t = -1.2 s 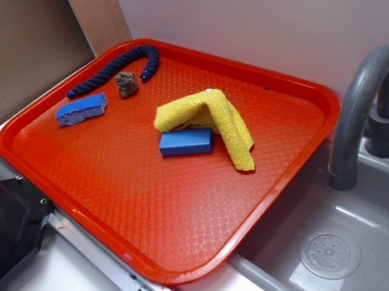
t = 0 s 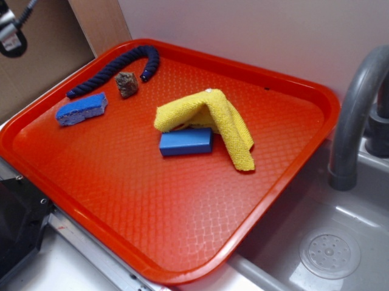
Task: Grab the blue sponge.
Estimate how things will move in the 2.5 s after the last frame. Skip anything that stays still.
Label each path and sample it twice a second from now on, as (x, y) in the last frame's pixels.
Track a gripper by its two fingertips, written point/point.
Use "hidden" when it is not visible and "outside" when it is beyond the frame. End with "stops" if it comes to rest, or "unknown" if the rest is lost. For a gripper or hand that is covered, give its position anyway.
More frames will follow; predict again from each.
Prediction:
robot's right gripper: (7, 22)/(24, 41) (42, 40)/(56, 58) (65, 71)/(74, 91) (72, 98)/(79, 119) (76, 112)/(81, 133) (77, 116)/(80, 132)

